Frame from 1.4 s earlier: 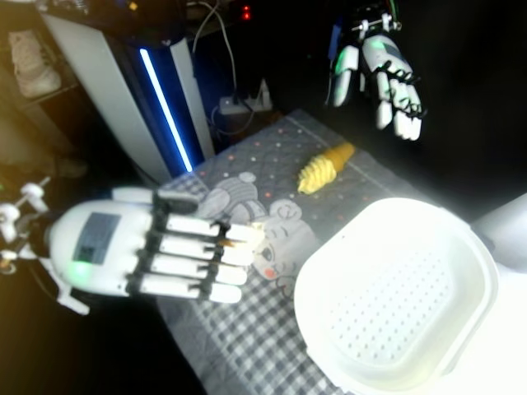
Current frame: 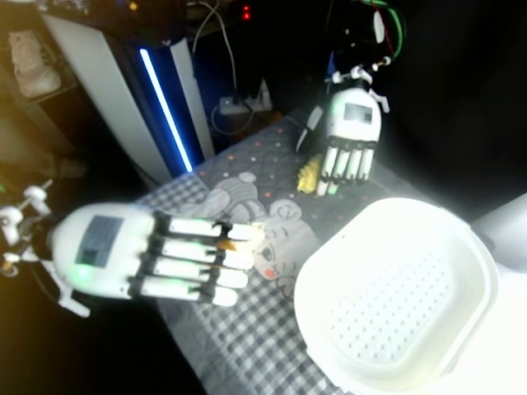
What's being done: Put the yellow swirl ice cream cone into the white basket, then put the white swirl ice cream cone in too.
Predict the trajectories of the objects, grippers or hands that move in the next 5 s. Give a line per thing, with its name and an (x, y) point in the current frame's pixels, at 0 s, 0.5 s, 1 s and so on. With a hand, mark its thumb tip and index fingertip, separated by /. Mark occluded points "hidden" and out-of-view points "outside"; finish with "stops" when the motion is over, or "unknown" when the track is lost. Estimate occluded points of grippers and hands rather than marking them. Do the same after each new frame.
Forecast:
yellow swirl ice cream cone: (325, 169) (325, 168) (339, 173) (378, 208) (405, 243) (445, 273) stops
white swirl ice cream cone: (231, 251) (231, 251) (231, 251) (231, 251) (231, 251) (231, 251) (231, 251) (231, 251) (230, 251) (228, 248) (201, 254)
left robot hand: (193, 224)/(256, 234) (193, 225)/(256, 234) (194, 226)/(257, 235) (201, 228)/(261, 235) (208, 230)/(266, 234) (207, 224)/(265, 227) (208, 205)/(268, 202) (223, 231)/(272, 236) (225, 239)/(266, 253) (224, 239)/(260, 253) (190, 245)/(231, 263)
right robot hand: (298, 150)/(320, 194) (313, 152)/(327, 189) (332, 160)/(346, 194) (361, 197)/(392, 231) (382, 225)/(436, 267) (357, 213)/(427, 273) (340, 161)/(412, 196) (330, 154)/(397, 185) (332, 156)/(395, 184) (330, 155)/(392, 184) (328, 151)/(391, 180)

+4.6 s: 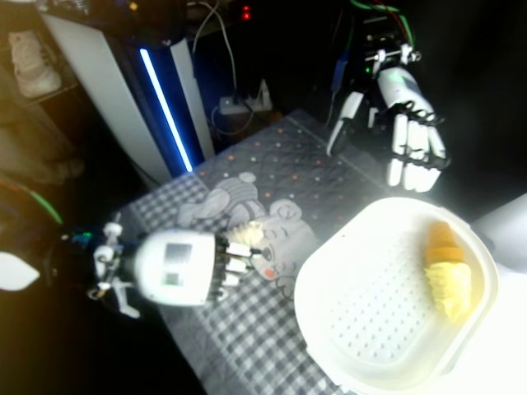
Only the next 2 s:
white swirl ice cream cone: (228, 248) (194, 255) (282, 232) (380, 267) (394, 291)
left robot hand: (224, 239)/(259, 253) (181, 246)/(224, 265) (251, 210)/(290, 247) (357, 231)/(437, 254) (350, 237)/(464, 263)
right robot hand: (329, 155)/(392, 184) (328, 150)/(391, 179) (315, 146)/(373, 174) (333, 135)/(396, 155) (327, 136)/(381, 158)

